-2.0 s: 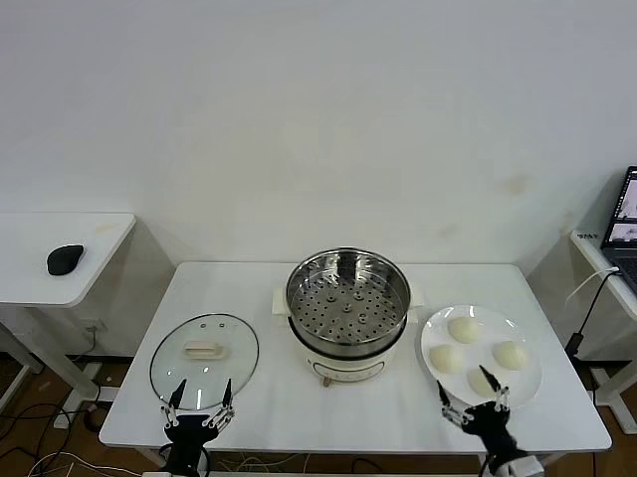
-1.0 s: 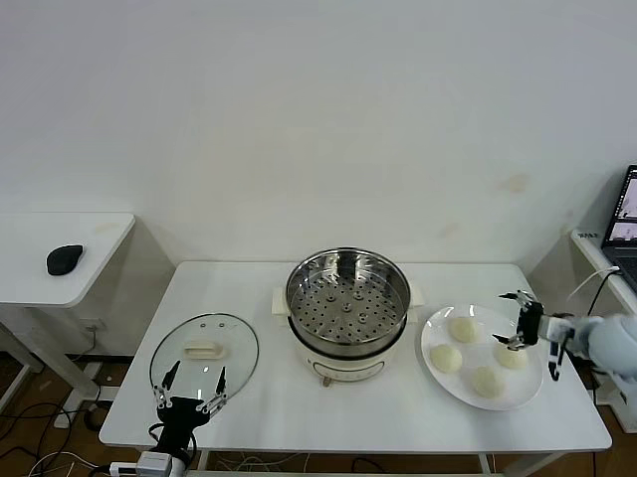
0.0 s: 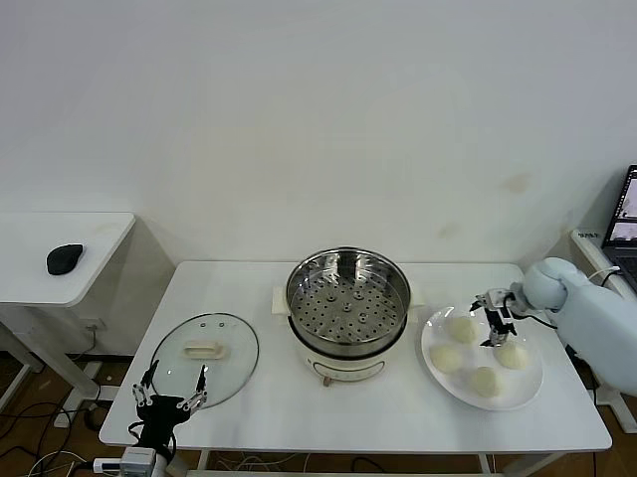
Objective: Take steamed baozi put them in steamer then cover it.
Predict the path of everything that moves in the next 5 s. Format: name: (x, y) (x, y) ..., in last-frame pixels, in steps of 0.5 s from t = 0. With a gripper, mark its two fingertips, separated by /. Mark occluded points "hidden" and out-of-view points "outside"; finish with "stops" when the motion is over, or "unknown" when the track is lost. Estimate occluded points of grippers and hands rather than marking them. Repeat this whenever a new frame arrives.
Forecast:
white baozi: (464, 329) (464, 329) (463, 328) (472, 310) (427, 261) (366, 254) (342, 273) (342, 277) stops
robot's left gripper: (159, 360)/(205, 365) (159, 360)/(205, 365) (159, 360)/(205, 364) (162, 356)/(208, 361) (158, 352)/(204, 356) (153, 351)/(200, 354) (151, 352)/(198, 354) (151, 351)/(198, 353) (151, 350)/(199, 353) (151, 346)/(199, 350) (146, 348)/(194, 351)
robot's right gripper: (468, 313)/(477, 345) (464, 316)/(473, 345) (466, 317)/(473, 338) (466, 280)/(473, 302) (401, 231)/(410, 254) (342, 257)/(359, 276) (333, 272)/(355, 284) (329, 267)/(360, 281) (353, 243)/(381, 269) (431, 261)/(448, 298) (469, 310)/(483, 348)

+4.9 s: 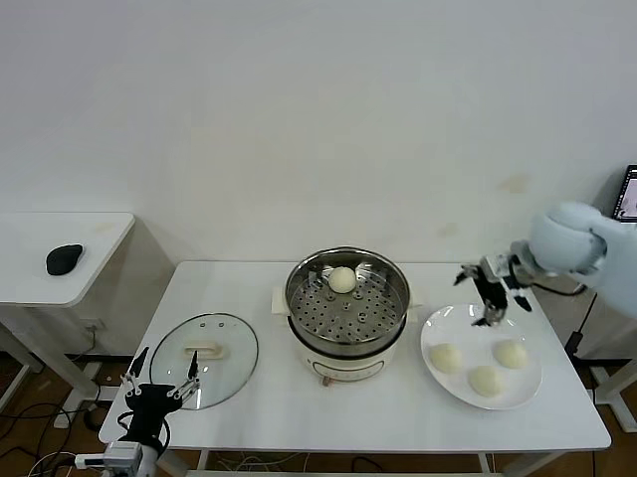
white baozi: (445, 358) (445, 358) (445, 358) (444, 357) (447, 345) (447, 296) (383, 272) (340, 288) (312, 299) stops
robot's right gripper: (465, 302)/(480, 340) (468, 334)/(482, 371) (449, 339)/(461, 374) (442, 347)/(451, 374) (455, 330)/(462, 354) (439, 265)/(443, 290) (360, 266)/(361, 292) (322, 283)/(322, 307) (314, 288)/(313, 313) (330, 271)/(332, 305) (409, 276)/(420, 313)

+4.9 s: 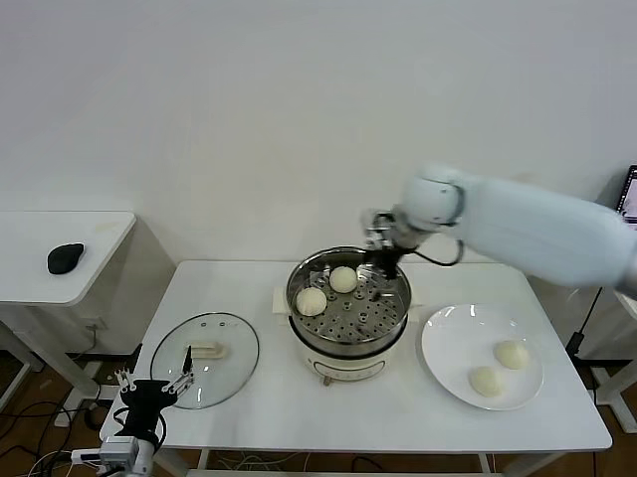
white baozi: (486, 382) (486, 382) (486, 382) (486, 382) (486, 380) (489, 360) (466, 296) (390, 275) (350, 300) (345, 317) (345, 327)
robot's right gripper: (389, 270)/(399, 306) (476, 311)/(490, 349) (501, 352)/(516, 391) (490, 361)/(504, 398) (484, 366)/(493, 394) (488, 348)/(494, 370) (458, 273)/(462, 296) (371, 264)/(382, 286) (338, 297)/(359, 312) (337, 320)/(361, 328) (334, 307)/(370, 319)

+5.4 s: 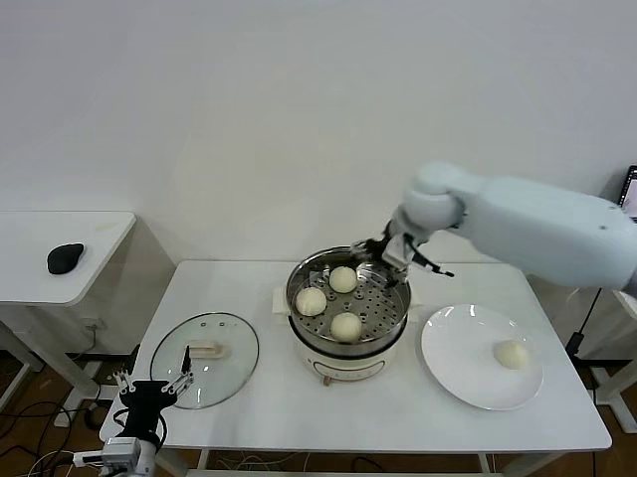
white baozi: (511, 354) (511, 354) (511, 354) (511, 354) (510, 353) (509, 350) (486, 299) (415, 256) (378, 276) (374, 295) (375, 299)
robot's right gripper: (365, 261)/(397, 286) (463, 276)/(481, 312) (513, 314)/(526, 350) (522, 332)/(534, 367) (513, 338)/(522, 371) (512, 336)/(519, 360) (484, 275)/(489, 300) (407, 245)/(411, 271) (380, 269)/(384, 294) (378, 288)/(382, 312) (379, 282)/(383, 314)

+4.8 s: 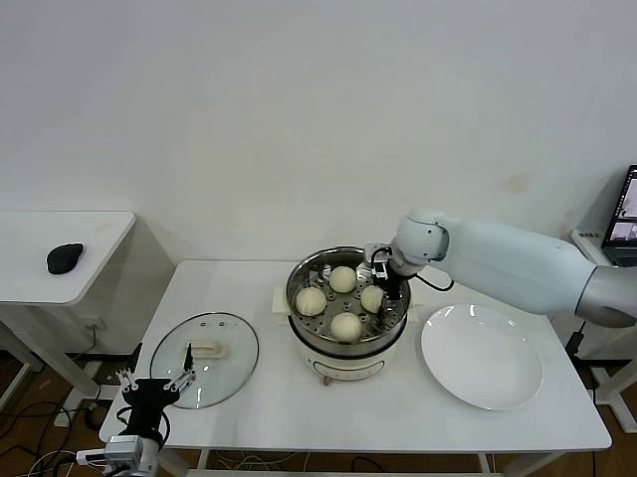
robot's left gripper: (143, 342)/(191, 343) (143, 340)/(191, 341) (146, 341)/(194, 342) (153, 340)/(201, 341) (150, 345)/(195, 357) (170, 354)/(192, 378) (187, 336)/(198, 360) (193, 318)/(201, 342) (194, 311)/(202, 335) (203, 317)/(206, 328) (200, 323)/(201, 325)
robot's right gripper: (378, 287)/(382, 314) (379, 265)/(382, 300) (382, 245)/(369, 281) (415, 238)/(384, 266) (506, 294)/(464, 305) (578, 342)/(528, 341) (614, 367)/(558, 362) (623, 379)/(566, 372) (611, 383)/(557, 378) (600, 387)/(547, 383) (591, 388)/(540, 385)

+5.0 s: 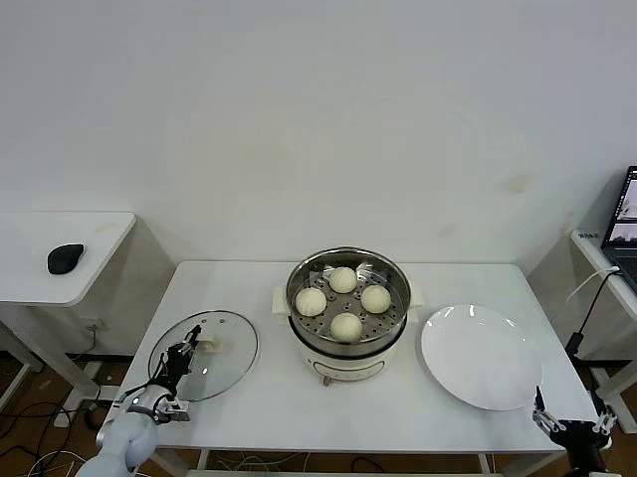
glass lid with cream handle: (203, 356) (172, 344) (205, 320) (251, 296) (312, 289) (340, 292) (347, 294) stops
robot's left gripper: (200, 323)/(201, 325) (168, 308)/(170, 311) (169, 272)/(171, 274) (244, 256)/(245, 259) (310, 247)/(311, 250) (337, 252)/(338, 255) (348, 253)/(348, 256) (348, 255)/(348, 258) (351, 252)/(352, 262) (344, 253)/(351, 282) (258, 294)/(295, 319)
robot's right gripper: (591, 388)/(540, 385) (579, 385)/(529, 384) (553, 378)/(506, 381) (534, 372)/(488, 376) (524, 372)/(480, 376) (520, 374)/(477, 378) (517, 376)/(475, 381) (515, 378)/(473, 383) (513, 379)/(472, 385) (515, 384)/(473, 390) (506, 381)/(464, 388)

